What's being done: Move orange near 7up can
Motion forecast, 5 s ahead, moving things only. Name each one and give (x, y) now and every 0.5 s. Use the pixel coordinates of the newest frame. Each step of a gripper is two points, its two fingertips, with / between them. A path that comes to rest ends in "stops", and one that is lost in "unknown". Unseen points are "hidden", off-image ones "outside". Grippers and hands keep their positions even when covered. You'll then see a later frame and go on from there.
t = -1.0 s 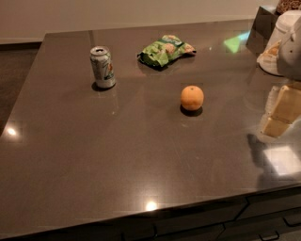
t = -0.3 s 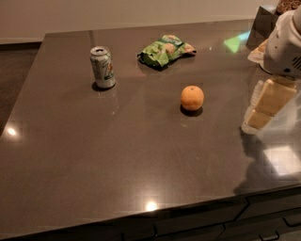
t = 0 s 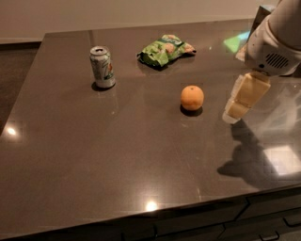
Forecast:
orange: (192, 98) (192, 98) (192, 98) (192, 98) (192, 98) (190, 96) (185, 91) (169, 78) (151, 71) (139, 73) (130, 76)
robot gripper: (229, 120)/(237, 56) (211, 114)/(225, 61) (198, 113)/(215, 66) (188, 115)/(205, 72) (182, 116)/(196, 81) (182, 108)/(188, 90) (178, 101)/(183, 85) (161, 86)/(167, 72) (143, 78)/(149, 65) (131, 81)/(136, 67) (123, 84)/(128, 71)

